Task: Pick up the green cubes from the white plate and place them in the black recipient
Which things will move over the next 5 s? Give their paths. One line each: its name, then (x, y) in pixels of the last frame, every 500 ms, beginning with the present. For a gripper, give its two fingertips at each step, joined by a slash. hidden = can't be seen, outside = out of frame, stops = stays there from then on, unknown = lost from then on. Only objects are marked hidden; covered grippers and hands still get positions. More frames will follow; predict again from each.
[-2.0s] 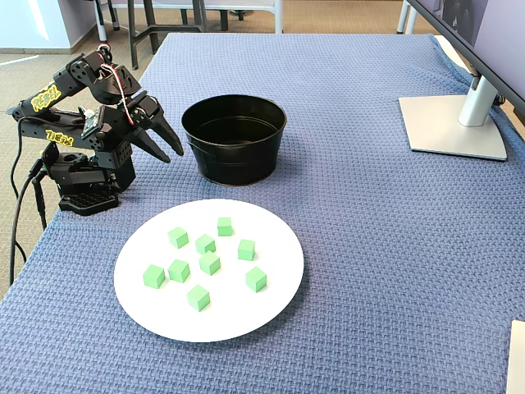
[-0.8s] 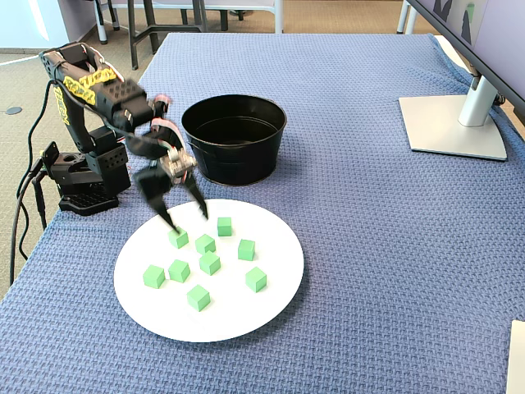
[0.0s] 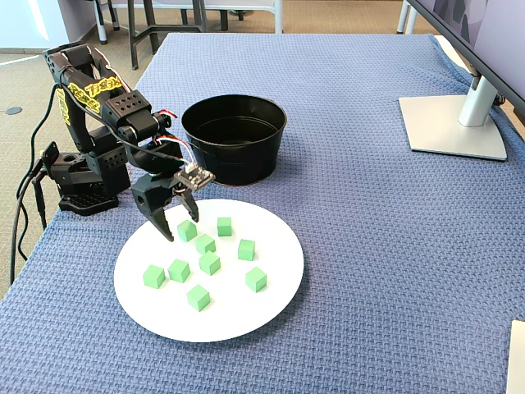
green cube: (187, 231) (182, 235) (187, 214) (203, 127) (226, 103) hidden hidden hidden hidden hidden hidden
gripper: (175, 243)/(190, 231) (174, 247)/(190, 236) (185, 238)/(188, 237) (191, 125)/(194, 123) (226, 111)/(229, 110) (227, 115)/(251, 100) (225, 139)/(236, 134) (223, 210)/(236, 211) (215, 200)/(236, 203) (209, 216)/(231, 217) (211, 225)/(232, 224)

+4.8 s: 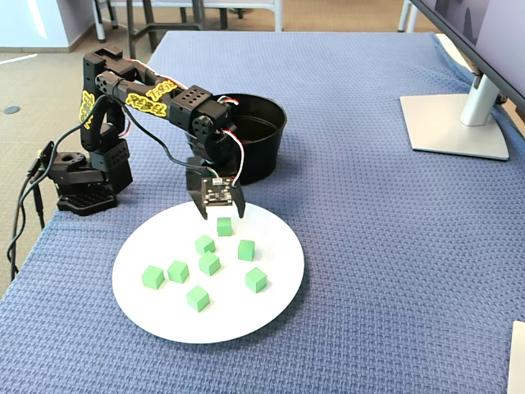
green cube: (225, 227) (225, 227) (221, 226) (218, 154) hidden hidden hidden hidden hidden hidden hidden
gripper: (210, 222)/(231, 221) (212, 231)/(233, 229) (215, 231)/(218, 231) (213, 166)/(216, 165) (215, 118)/(218, 116) (215, 125)/(248, 108) (221, 171)/(255, 162) (202, 210)/(226, 213) (195, 238)/(215, 246) (190, 241)/(209, 250) (190, 245)/(208, 254)

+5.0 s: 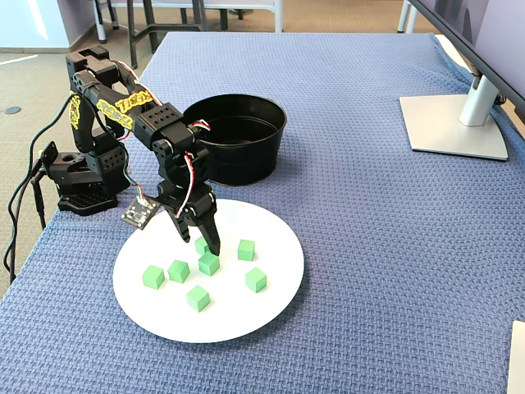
green cube: (205, 245) (208, 211) (211, 177) (213, 150) hidden hidden hidden hidden hidden hidden hidden
gripper: (190, 245)/(208, 254) (191, 246)/(201, 251) (194, 230)/(197, 231) (213, 142)/(216, 141) (230, 133)/(241, 129) (232, 133)/(265, 121) (228, 213)/(259, 215) (228, 241)/(257, 244) (234, 252)/(262, 254) (237, 254)/(257, 256) (230, 247)/(230, 247)

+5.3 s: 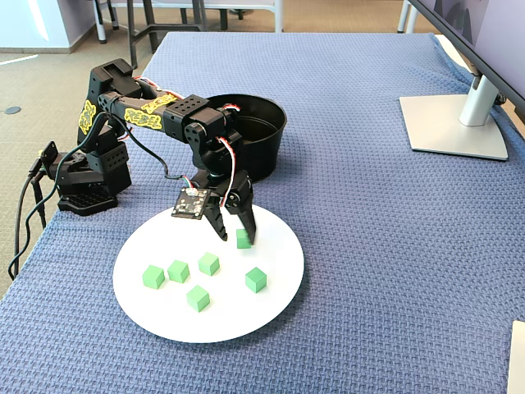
green cube: (244, 238) (244, 238) (244, 238) (244, 238) (244, 238) (243, 238) (240, 228) (230, 181) (221, 133) (213, 94) hidden
gripper: (229, 242)/(244, 244) (228, 238)/(255, 232) (230, 245)/(253, 238) (233, 249)/(250, 245) (231, 252)/(247, 249) (230, 251)/(245, 249) (232, 246)/(240, 246) (229, 231)/(232, 231) (218, 145)/(221, 144) (216, 108)/(218, 107) (225, 116)/(247, 104)

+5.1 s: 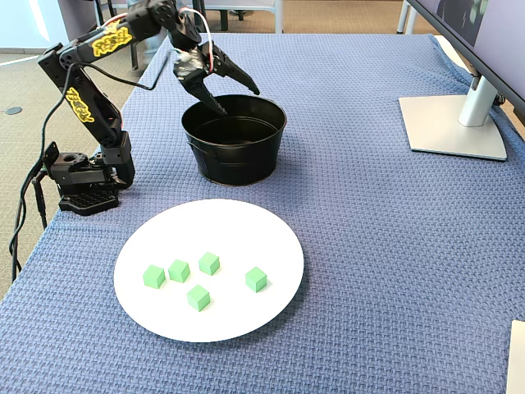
green cube: (209, 263) (209, 263) (209, 263) (209, 263) (209, 263) (209, 263) (211, 263) (213, 263) (223, 194) (235, 135) (239, 126)
gripper: (229, 114)/(251, 102) (214, 187)/(234, 181) (197, 250)/(214, 240) (188, 257)/(204, 246) (195, 266)/(211, 254) (198, 272)/(213, 260) (199, 280)/(214, 268) (204, 281)/(207, 279) (217, 196)/(220, 195) (236, 134)/(238, 133) (239, 128)/(258, 116)

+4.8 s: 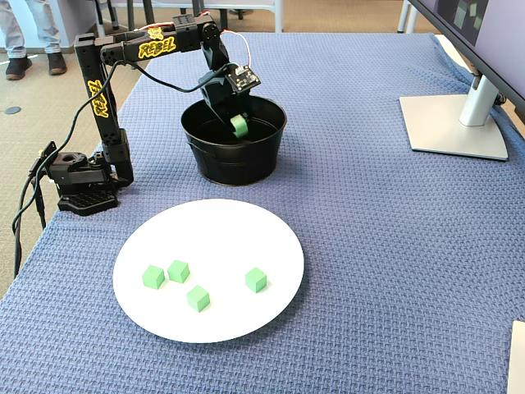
green cube: (256, 279) (256, 279) (256, 279) (256, 279) (256, 279) (256, 279) (256, 279) (254, 275) (249, 238) (247, 160) (241, 117)
gripper: (238, 130)/(241, 128) (253, 122)/(273, 110) (247, 204)/(267, 199) (236, 277)/(253, 264) (238, 294)/(254, 281) (247, 285)/(262, 272) (251, 289)/(266, 277) (254, 293)/(257, 291) (237, 231)/(240, 229) (247, 127)/(250, 125) (241, 121)/(244, 119)

